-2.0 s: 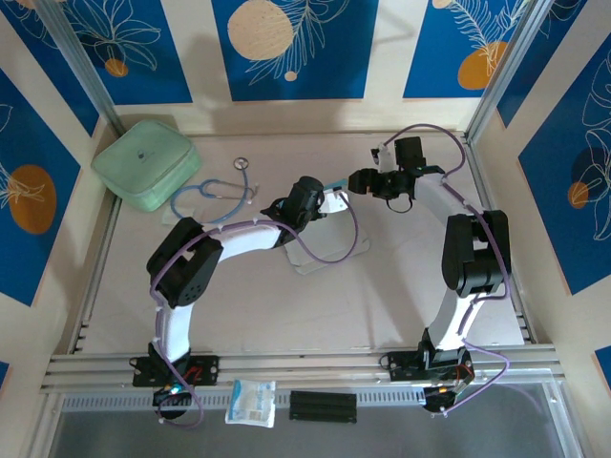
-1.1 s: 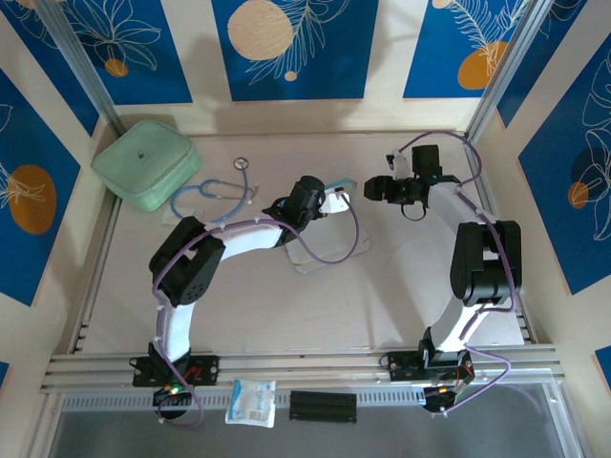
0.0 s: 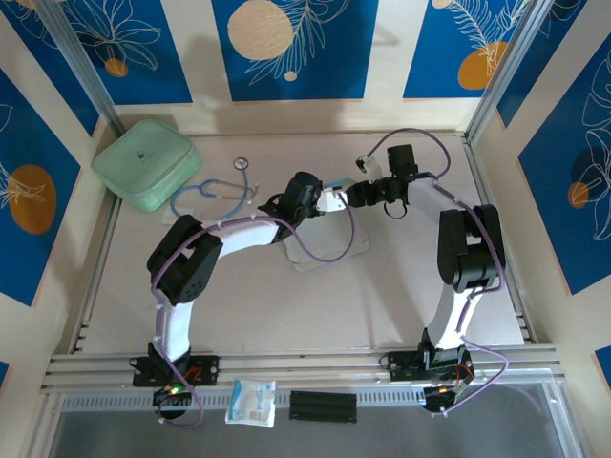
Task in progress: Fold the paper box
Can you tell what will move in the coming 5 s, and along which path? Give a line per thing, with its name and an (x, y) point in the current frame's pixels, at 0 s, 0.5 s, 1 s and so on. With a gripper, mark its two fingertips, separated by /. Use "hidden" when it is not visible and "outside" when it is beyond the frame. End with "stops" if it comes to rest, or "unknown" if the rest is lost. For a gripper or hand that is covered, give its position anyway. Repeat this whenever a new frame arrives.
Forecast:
blue and white paper box: (321, 221) (319, 222) (318, 223) (318, 223) (318, 223) (320, 227) (325, 238) (324, 246) stops
robot's left gripper: (320, 187)/(320, 188) (319, 188)/(322, 205) (312, 174)/(326, 193) (296, 145)/(316, 155) (302, 169)/(320, 176) (300, 171)/(318, 177) (287, 176)/(306, 182) (276, 190)/(297, 195) (291, 205)/(309, 212) (303, 214)/(317, 220) (306, 215)/(317, 220)
robot's right gripper: (346, 197)/(357, 193) (346, 196)/(356, 192) (343, 196)/(353, 193) (345, 181)/(362, 180) (338, 186)/(348, 183) (343, 197)/(345, 197) (335, 206)/(336, 206) (337, 214)/(338, 213) (341, 223)/(343, 223) (342, 224)/(344, 224) (336, 225)/(346, 225)

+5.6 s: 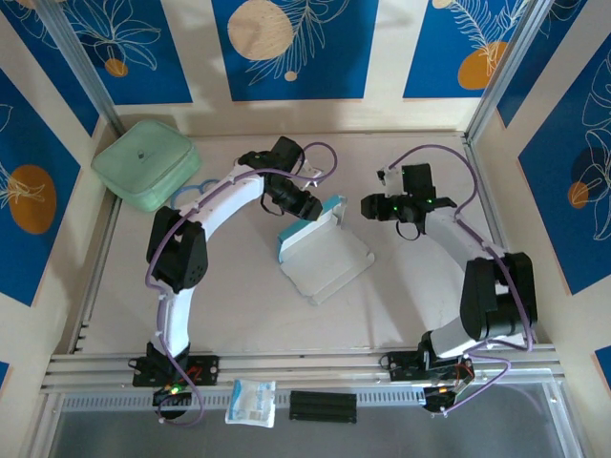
robot's right gripper: (363, 207)/(375, 205) (353, 202)/(363, 197) (345, 207)/(351, 200) (343, 213)/(348, 206) (341, 213)/(345, 205) (350, 216)/(354, 204) (346, 217)/(349, 207) (340, 214)/(342, 206) (332, 211)/(335, 203) (325, 204)/(327, 200) (318, 201)/(318, 201)

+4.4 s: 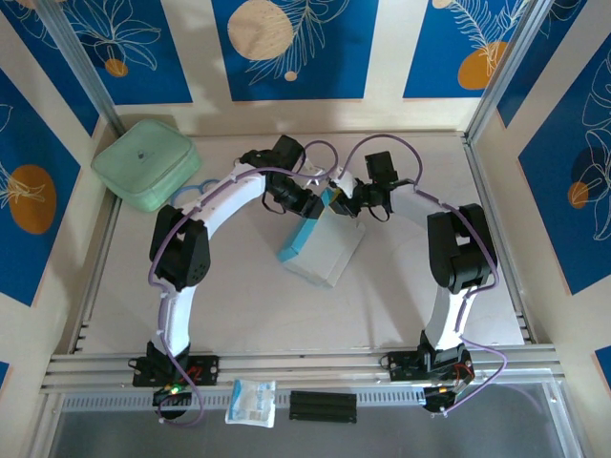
blue and white paper box: (322, 238) (318, 240) (313, 243) (305, 247) (301, 248) (302, 244) (300, 239) (302, 233) (300, 232) (299, 235) (315, 233)
robot's left gripper: (309, 211)/(319, 215) (305, 211)/(313, 212) (300, 208)/(307, 206) (298, 206)/(306, 205) (297, 206)/(304, 205) (296, 203)/(303, 203) (291, 202)/(302, 201) (294, 198)/(301, 196) (291, 198)/(299, 195) (286, 198)/(299, 193) (260, 178)/(278, 174)
robot's right gripper: (329, 204)/(331, 200) (322, 201)/(322, 201) (323, 214)/(323, 214) (314, 212)/(314, 212) (310, 215)/(314, 214) (308, 208)/(308, 208) (310, 205)/(310, 205) (305, 200)/(305, 200) (300, 199)/(300, 199) (299, 206)/(300, 206) (325, 197)/(325, 197)

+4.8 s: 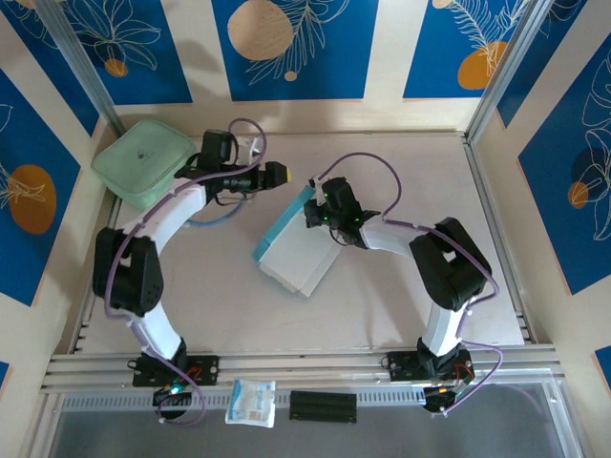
blue and white paper box: (301, 239) (336, 225) (342, 261) (340, 241) (339, 254) (351, 265) (351, 264) (349, 264) (337, 261) (333, 256) (333, 254)
robot's left gripper: (273, 182)/(289, 177) (239, 196)/(260, 194) (233, 225)/(254, 222) (231, 225)/(252, 221) (232, 223)/(253, 219) (244, 225)/(264, 225) (281, 238)/(298, 240) (284, 243)/(301, 244) (283, 250)/(300, 251) (282, 255)/(297, 254) (280, 260)/(289, 257)
robot's right gripper: (309, 205)/(309, 205) (335, 178)/(335, 178) (328, 239)/(328, 239) (322, 244)/(321, 240) (319, 249)/(315, 230) (315, 253)/(320, 230) (349, 282)/(369, 280) (374, 308)/(393, 317) (366, 297)/(371, 300) (368, 291)/(368, 291) (369, 287)/(369, 287)

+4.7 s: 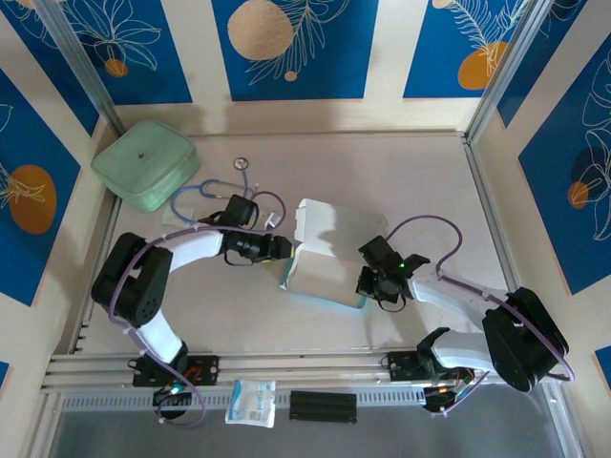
robot's left gripper: (279, 256)/(292, 254) (284, 262)/(291, 259) (290, 260)/(294, 258) (289, 266)/(294, 264) (289, 265)/(294, 264) (285, 263)/(292, 265) (285, 262)/(292, 264) stops

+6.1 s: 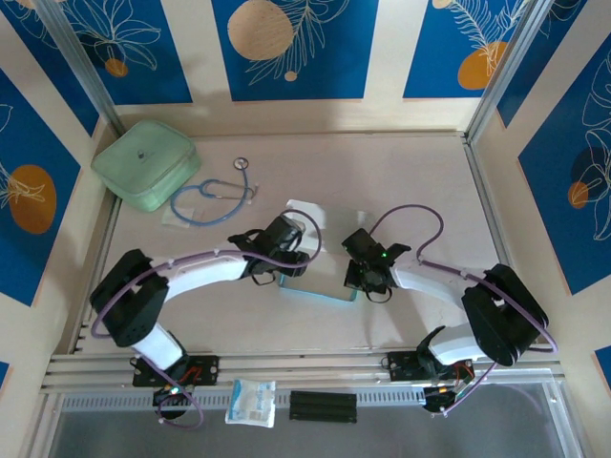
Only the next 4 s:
blue and white paper box: (325, 251) (316, 245) (308, 239) (305, 237) (305, 237) (305, 238) (305, 224) (313, 218) (319, 222)
robot's left gripper: (281, 253)/(301, 261) (243, 216)/(266, 220) (249, 184)/(271, 192) (256, 196)/(276, 204) (260, 208)/(276, 214) (265, 215)/(271, 217) (268, 202)/(272, 203) (276, 198)/(280, 197) (283, 203)/(287, 202)
robot's right gripper: (360, 281)/(360, 281) (341, 260)/(347, 261) (347, 217)/(379, 217) (341, 209)/(360, 205) (345, 215)/(355, 213) (346, 212)/(350, 211) (345, 203)/(346, 203) (349, 195)/(350, 195) (355, 201)/(355, 201)

